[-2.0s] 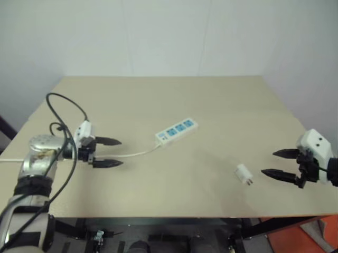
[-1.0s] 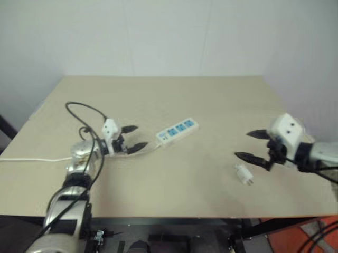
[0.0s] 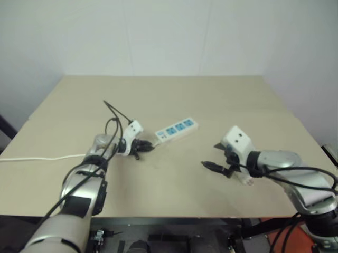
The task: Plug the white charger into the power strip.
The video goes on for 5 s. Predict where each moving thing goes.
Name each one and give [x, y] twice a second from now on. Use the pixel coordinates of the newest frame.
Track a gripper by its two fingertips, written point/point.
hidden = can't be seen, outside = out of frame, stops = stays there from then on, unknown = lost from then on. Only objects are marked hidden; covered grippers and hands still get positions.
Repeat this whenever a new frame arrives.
white power strip with blue sockets: [177, 132] [168, 141] [160, 151] [160, 151] [161, 151] [161, 151] [162, 152] [172, 164] [173, 164] stops
left gripper: [153, 144]/[155, 148] [142, 154]/[144, 157] [131, 157]/[135, 166] [132, 147]/[140, 164] [137, 147]/[146, 163] [142, 147]/[151, 163] [143, 150]/[151, 162] [153, 157]/[156, 173] [154, 157]/[157, 174] stops
right gripper: [213, 147]/[201, 162] [212, 149]/[200, 166] [208, 153]/[197, 169] [211, 153]/[200, 169] [214, 152]/[202, 169] [217, 151]/[205, 168] [217, 151]/[204, 167] [236, 157]/[231, 161] [240, 165]/[235, 170] [243, 167]/[231, 174] [240, 165]/[235, 170]

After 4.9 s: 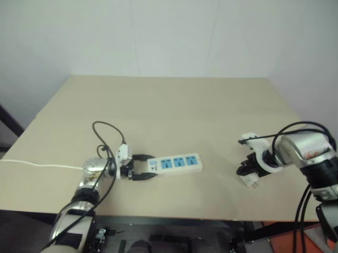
white power strip with blue sockets: [175, 165] [176, 166] [183, 172] [183, 172] [183, 173] [183, 173] [183, 173] [184, 174] stops
white charger: [249, 178] [242, 162] [194, 142] [186, 149] [178, 156] [175, 159] [173, 159] [173, 160] [176, 161] stops
left gripper: [156, 157]/[158, 174] [158, 157]/[159, 174] [164, 160]/[164, 178] [164, 161]/[164, 179] [164, 161]/[163, 179] [164, 161]/[163, 179] [164, 162]/[163, 179] [165, 162]/[164, 180] stops
right gripper: [242, 168]/[237, 173] [233, 154]/[228, 158] [191, 132]/[187, 137] [183, 139]/[180, 145] [174, 146]/[172, 153] [171, 149]/[168, 156] [169, 150]/[167, 157] [170, 150]/[167, 157] [172, 152]/[171, 160] stops

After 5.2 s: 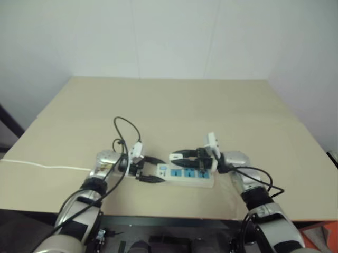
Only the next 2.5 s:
right gripper: [172, 153]/[171, 161] [175, 154]/[174, 162] [175, 156]/[174, 164] [173, 156]/[172, 165] [172, 156]/[171, 165] [176, 154]/[174, 169]

